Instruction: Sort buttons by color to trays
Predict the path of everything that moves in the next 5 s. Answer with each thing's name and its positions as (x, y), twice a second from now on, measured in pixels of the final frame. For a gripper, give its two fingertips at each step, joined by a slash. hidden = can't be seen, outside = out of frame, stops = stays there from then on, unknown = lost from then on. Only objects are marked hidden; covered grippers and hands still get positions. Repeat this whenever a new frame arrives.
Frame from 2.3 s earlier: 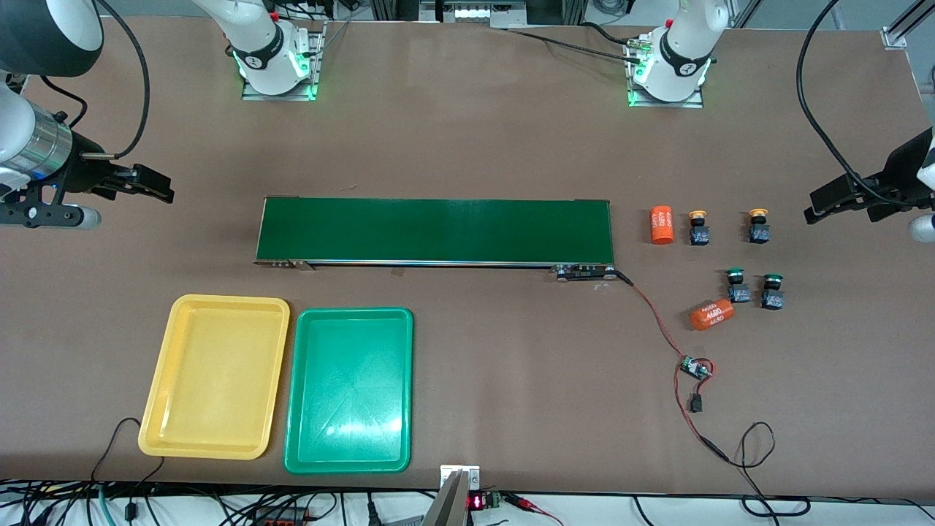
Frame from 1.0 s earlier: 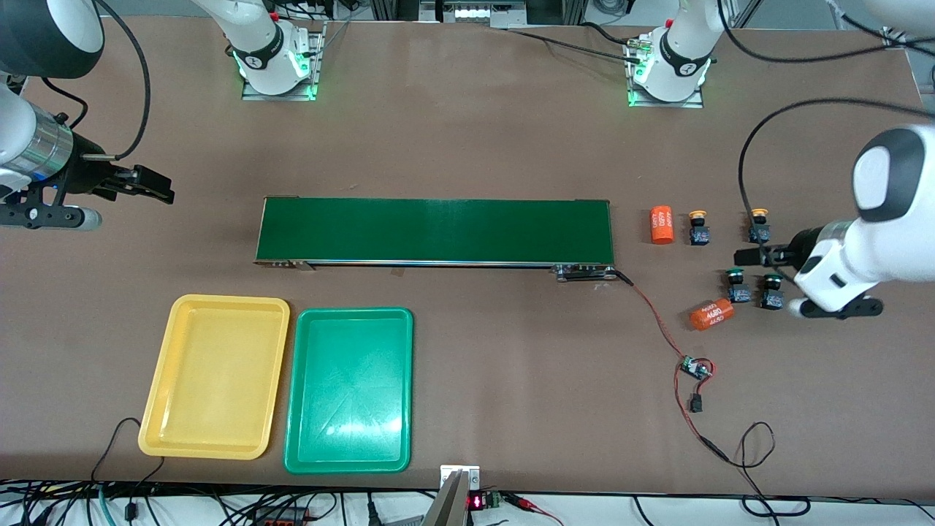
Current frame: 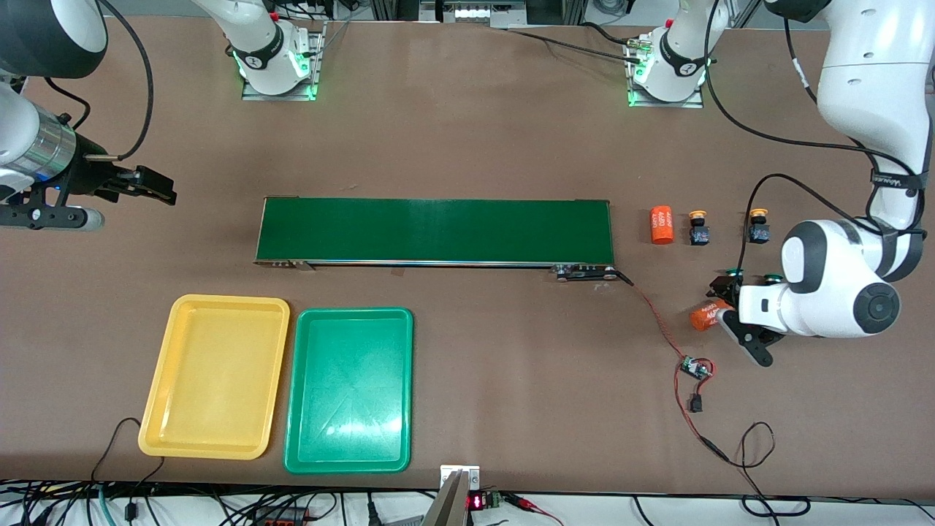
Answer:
orange cylinder: (711, 314) (711, 314) (709, 314) (694, 303) (645, 260) (606, 227) (592, 223) (580, 224) (576, 225) (568, 227) (560, 228)
robot's left gripper: (710, 295)/(736, 327) (704, 297)/(725, 330) (700, 296)/(716, 322) (695, 303)/(705, 322) (645, 242)/(648, 263) (608, 217)/(606, 238) (597, 210)/(594, 230) (586, 215)/(583, 235) (592, 215)/(589, 254) (681, 248)/(694, 290) (701, 254)/(726, 289)

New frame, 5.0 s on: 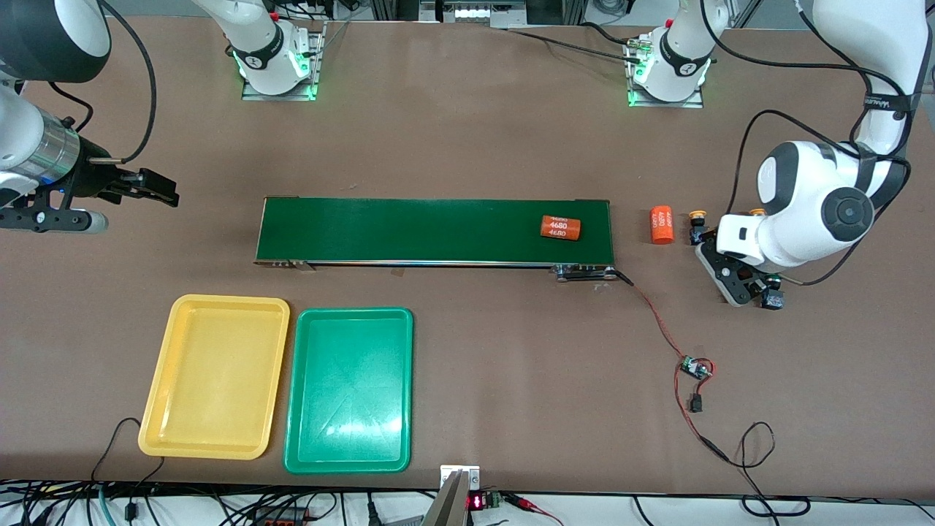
orange cylinder: (560, 228) (549, 228) (541, 228) (531, 228) (522, 228) (512, 227) (504, 226) (496, 226) (488, 226) (479, 226) (471, 226)
green-capped push button: (738, 286) (738, 286) (738, 286) (738, 286) (738, 286) (726, 281) (686, 261) (624, 230) hidden hidden hidden
robot's left gripper: (700, 254)/(726, 289) (715, 270)/(754, 286) (728, 277)/(765, 285) (719, 279)/(755, 284) (720, 284)/(747, 288) (720, 283)/(736, 286) (682, 256)/(698, 260) (615, 230)/(632, 235) (582, 226)/(598, 232) (567, 222)/(583, 227) (563, 218)/(598, 229)

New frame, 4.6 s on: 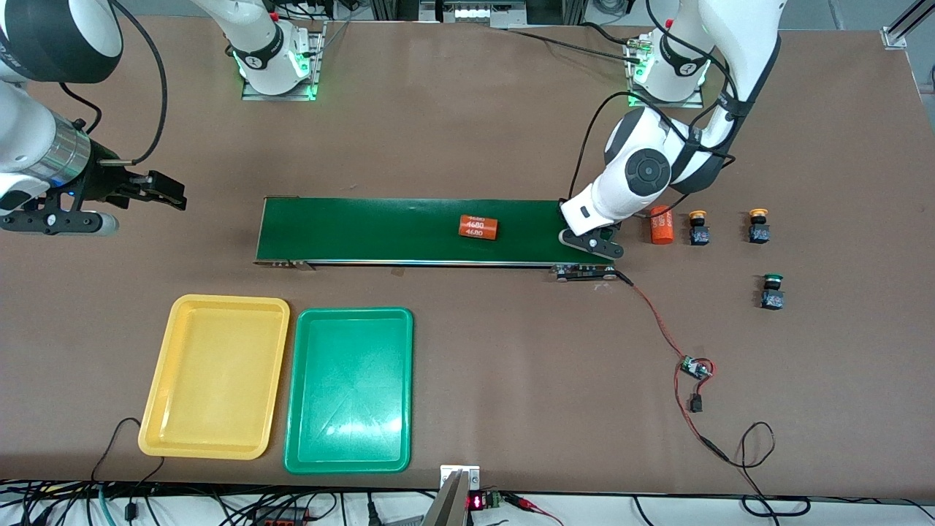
orange cylinder: (478, 226) (469, 226) (461, 226) (452, 226) (444, 226) (435, 226) (427, 226) (418, 226) (411, 226) (401, 226) (392, 226)
orange cylinder: (662, 225) (662, 225) (662, 225) (662, 225) (662, 225) (658, 226) (647, 229) (636, 232) (610, 227) (588, 225) (571, 226)
green-capped push button: hidden hidden hidden (551, 222) (543, 222) (535, 222) (526, 222) (518, 222) (510, 222) (500, 222) (491, 222)
robot's left gripper: (566, 222)/(582, 227) (570, 217)/(609, 228) (647, 236)/(686, 245) (644, 226)/(679, 233) (645, 222)/(680, 229) (646, 224)/(676, 229) (650, 225)/(668, 230) (647, 233)/(665, 245) (604, 214)/(615, 232) (588, 216)/(591, 236) (574, 210)/(575, 239)
robot's right gripper: (129, 204)/(181, 205) (129, 204)/(181, 206) (129, 205)/(181, 206) (144, 203)/(195, 206) (177, 197)/(226, 200) (215, 175)/(262, 178) (252, 183)/(297, 188) (327, 195)/(369, 201) (344, 200)/(386, 206) (345, 211)/(387, 216) (342, 216)/(385, 220)

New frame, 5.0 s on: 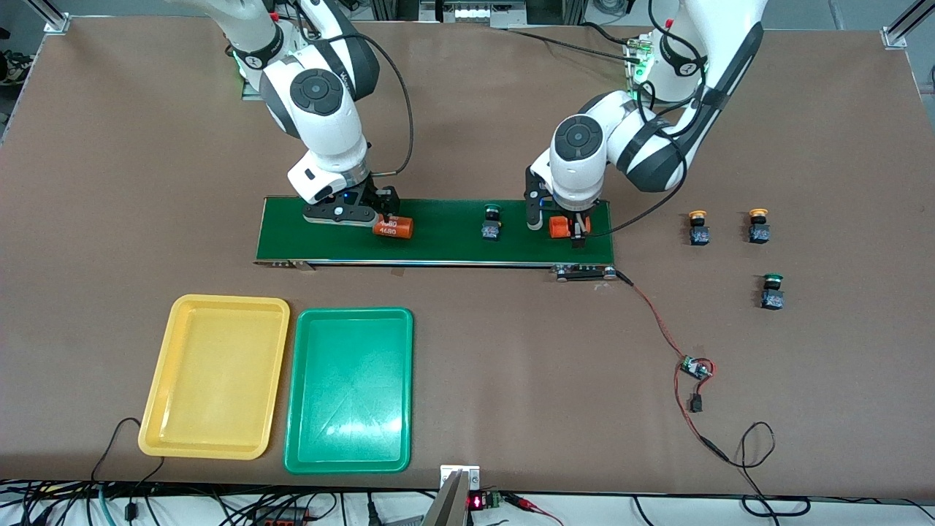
orange cylinder: (392, 226) (383, 226) (375, 226) (366, 225) (357, 225) (347, 225) (338, 225) (330, 225) (321, 225) (313, 225) (305, 225)
orange cylinder: (570, 226) (561, 226) (552, 226) (543, 225) (534, 225) (524, 225) (515, 225) (506, 225) (497, 225) (488, 225) (480, 225)
green-capped push button: (491, 222) (483, 222) (474, 222) (465, 222) (455, 222) (446, 222) (441, 222) (433, 227) (377, 273) (310, 330) (313, 355)
yellow-capped push button: (698, 228) hidden hidden (698, 228) (698, 228) (698, 228) (672, 237) (620, 229) (591, 226) (574, 226) (565, 226)
robot's left gripper: (574, 210)/(575, 240) (640, 237)/(657, 275) (705, 251)/(736, 280) (691, 243)/(726, 258) (682, 233)/(716, 241) (684, 228)/(700, 230) (671, 241)/(688, 245) (611, 229)/(627, 235) (574, 225)/(590, 231) (567, 222)/(600, 236) (664, 233)/(703, 237)
robot's right gripper: (342, 216)/(385, 220) (343, 217)/(385, 220) (377, 202)/(419, 202) (403, 213)/(444, 214) (412, 219)/(452, 222) (415, 225)/(455, 228) (418, 228)/(449, 231) (424, 235)/(441, 236) (353, 286)/(371, 286) (304, 342)/(322, 341) (304, 368)/(322, 367)

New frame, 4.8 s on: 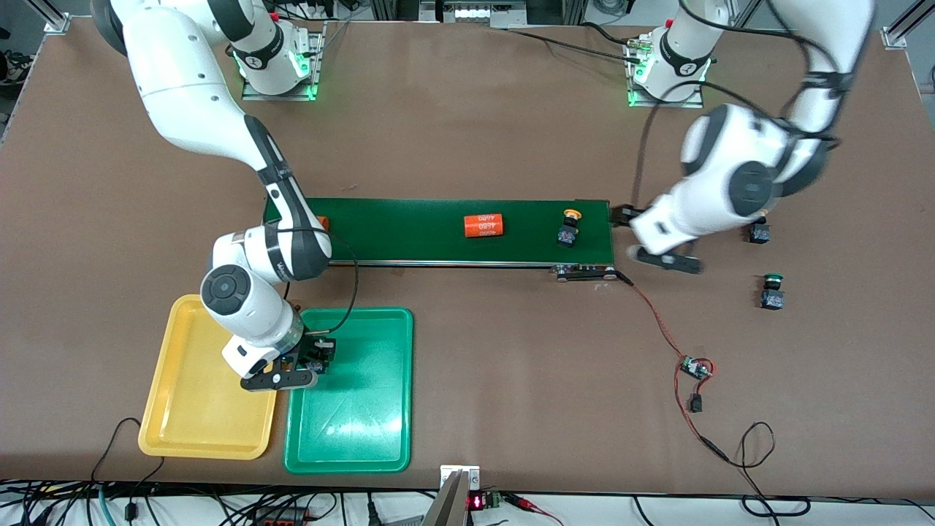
orange cylinder: (308, 225) (299, 224) (290, 224) (280, 224) (271, 225) (262, 228) (242, 228) (226, 228) stops
orange cylinder: (484, 225) (474, 225) (465, 225) (457, 225) (448, 225) (440, 224) (432, 224) (423, 224) (415, 224) (406, 225) (398, 224)
yellow-capped push button: (568, 226) (560, 226) (552, 226) (543, 226) (534, 226) (525, 226) (516, 226) (508, 226) (500, 226) (492, 226) (483, 226)
yellow-capped push button: (758, 226) (758, 226) (758, 226) (758, 226) (756, 227) (747, 231) (671, 223) (608, 221) (590, 229) (578, 229) (571, 229)
robot's left gripper: (616, 224)/(656, 233) (704, 229)/(742, 230) (745, 220)/(782, 221) (739, 223)/(772, 225) (739, 220)/(760, 222) (740, 223)/(753, 226) (666, 228)/(679, 231) (595, 215)/(609, 218) (581, 226)/(594, 228) (567, 226)/(590, 229) (644, 255)/(684, 252)
robot's right gripper: (306, 364)/(324, 363) (303, 369)/(320, 367) (301, 368)/(325, 366) (309, 343)/(351, 344) (344, 299)/(388, 304) (389, 252)/(433, 258) (417, 223)/(458, 229) (421, 218)/(461, 225) (419, 219)/(459, 227) (429, 219)/(468, 228) (437, 213)/(477, 219)

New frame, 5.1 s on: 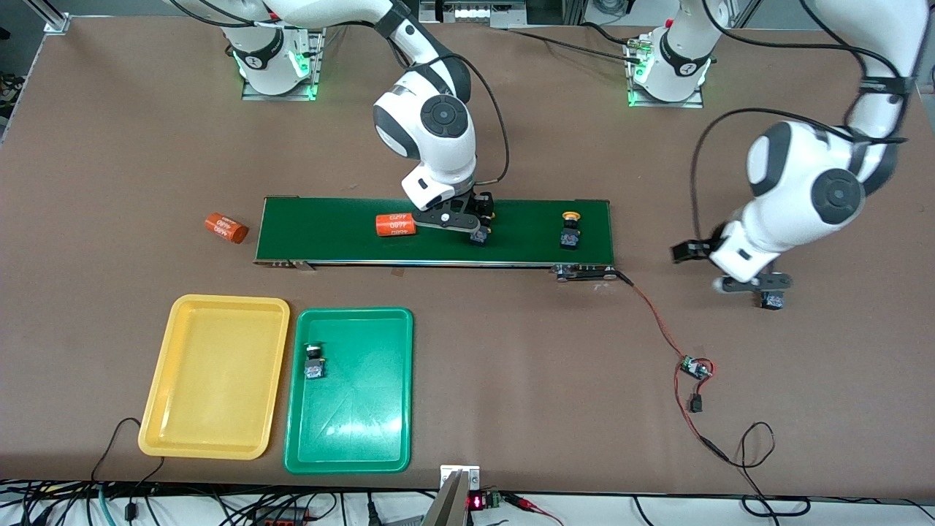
orange cylinder: (396, 224) (387, 224) (379, 224) (371, 224) (362, 225) (354, 224) (345, 224) (336, 224) (327, 224) (318, 222) (310, 222)
green-capped push button: (771, 292) (771, 292) (771, 292) (771, 292) (771, 292) (770, 279) (702, 255) (613, 229) (585, 225) (574, 225) (568, 225)
yellow-capped push button: (481, 226) (472, 226) (466, 227) (461, 228) (445, 242) (384, 263) (300, 283) (211, 301) (202, 312) (195, 331) (196, 343)
yellow-capped push button: (570, 229) (561, 229) (553, 229) (544, 229) (536, 229) (528, 229) (519, 229) (510, 229) (501, 228) (492, 228) (484, 228)
robot's left gripper: (672, 259)/(713, 257) (736, 271)/(776, 272) (752, 282)/(789, 289) (757, 294)/(794, 306) (761, 301)/(784, 309) (764, 291)/(781, 297) (690, 270)/(707, 276) (603, 243)/(620, 248) (576, 238)/(592, 243) (566, 235)/(582, 240) (561, 237)/(577, 243)
robot's right gripper: (437, 214)/(476, 219) (437, 216)/(476, 222) (439, 224)/(477, 230) (439, 234)/(472, 239) (433, 254)/(447, 256) (370, 283)/(385, 286) (281, 314)/(297, 315) (201, 326)/(218, 327) (196, 333)/(212, 333) (186, 352)/(202, 352) (188, 361)/(203, 360)

